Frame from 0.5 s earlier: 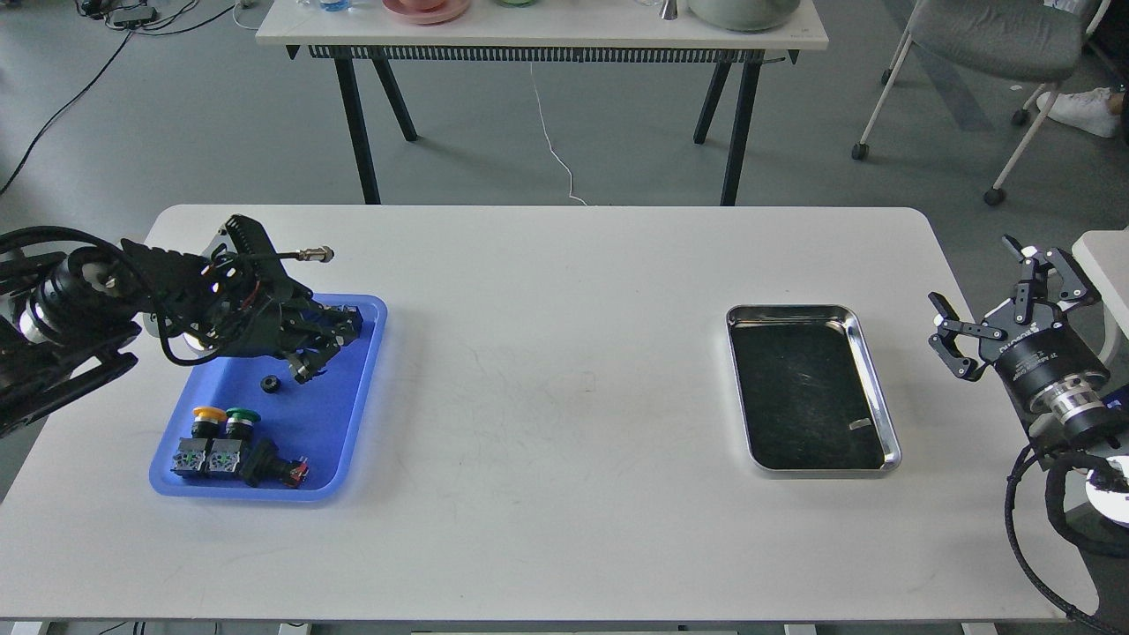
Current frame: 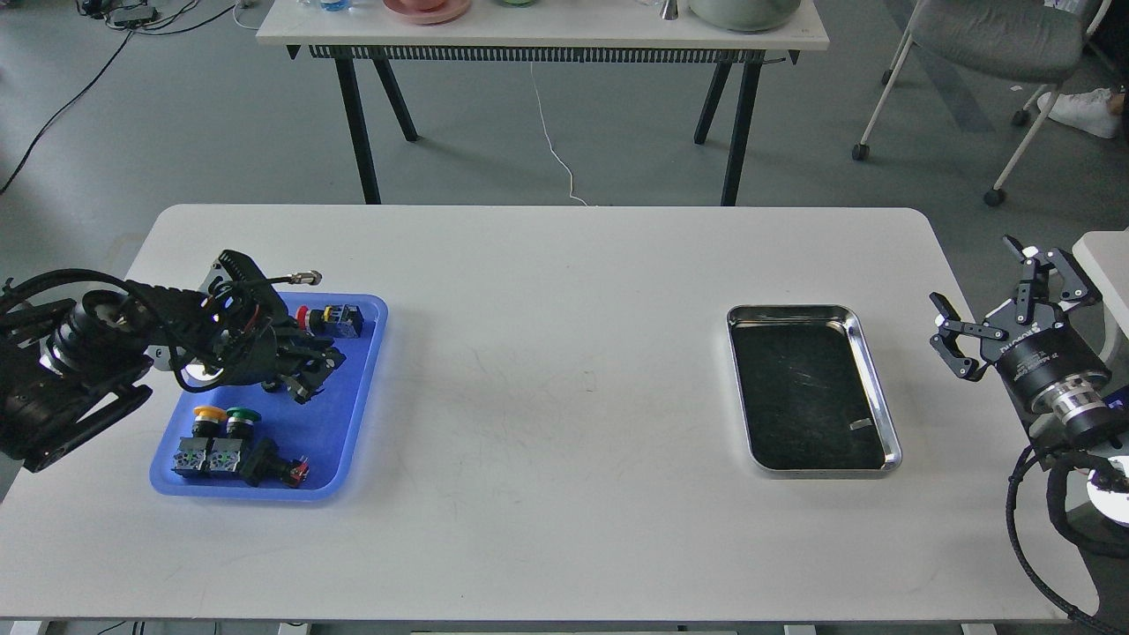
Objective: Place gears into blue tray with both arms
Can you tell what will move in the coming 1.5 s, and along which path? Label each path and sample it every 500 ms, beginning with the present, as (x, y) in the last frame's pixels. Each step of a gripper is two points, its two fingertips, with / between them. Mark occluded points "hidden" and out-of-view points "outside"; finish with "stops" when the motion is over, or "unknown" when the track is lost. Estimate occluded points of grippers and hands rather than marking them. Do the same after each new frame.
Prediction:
robot's left gripper: (339, 357)/(332, 348) (329, 365)/(314, 347) (364, 308)/(318, 261) (374, 47)/(386, 103)
robot's right gripper: (1006, 237)/(939, 289) (1007, 237)/(940, 289) (1007, 230)/(938, 283) (989, 203)/(921, 259)

